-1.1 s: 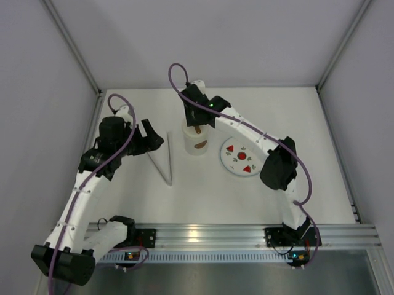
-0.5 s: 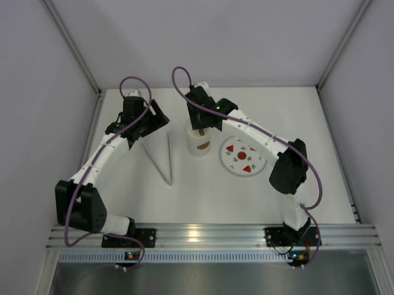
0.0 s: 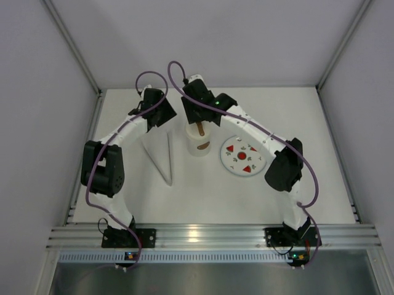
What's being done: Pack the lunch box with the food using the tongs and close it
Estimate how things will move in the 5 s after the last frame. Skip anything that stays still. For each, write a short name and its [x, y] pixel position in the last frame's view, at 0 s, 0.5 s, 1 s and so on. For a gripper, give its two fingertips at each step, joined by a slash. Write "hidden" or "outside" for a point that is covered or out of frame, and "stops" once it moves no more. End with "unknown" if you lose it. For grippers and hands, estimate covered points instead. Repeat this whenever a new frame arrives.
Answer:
white cylindrical lunch box: [199, 140] [198, 140] [199, 141] [204, 145] [207, 149] stops
white lid with brown strap: [199, 128] [199, 128] [200, 129] [204, 133] [208, 137] [209, 139] [209, 137] [209, 134] [209, 135] [209, 136] [207, 134]
robot's left gripper: [167, 120]/[176, 114] [180, 123]/[186, 120] [188, 121]/[193, 119] [194, 123]/[198, 121] [195, 131]/[200, 128] [184, 128]/[193, 124] [179, 123]/[188, 118] [174, 116]/[184, 111] [168, 113]/[178, 107] [164, 109]/[175, 103] [164, 109]/[175, 104]
robot's right gripper: [191, 118]/[201, 114] [190, 123]/[199, 119] [191, 123]/[200, 120] [195, 127]/[204, 123] [201, 133]/[210, 130] [206, 136]/[215, 133] [209, 136]/[212, 135] [208, 124]/[212, 123] [209, 132]/[212, 130] [207, 135]/[210, 133] [204, 133]/[207, 130]

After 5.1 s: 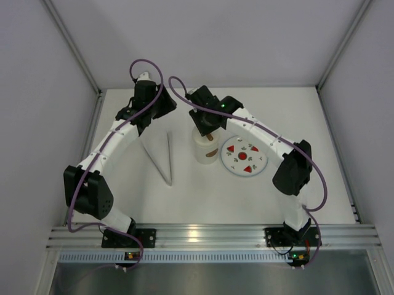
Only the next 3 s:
robot's left gripper: [164, 109]/[175, 104] [165, 109]/[176, 104] [165, 110]/[176, 104] [165, 110]/[176, 105] [165, 110]/[176, 105] [162, 99]/[179, 93] [158, 101]/[177, 96]
robot's right gripper: [203, 132]/[208, 129] [202, 133]/[211, 128] [204, 132]/[212, 128] [207, 134]/[216, 130] [206, 133]/[217, 130] [221, 103]/[246, 100] [252, 92]/[279, 93]

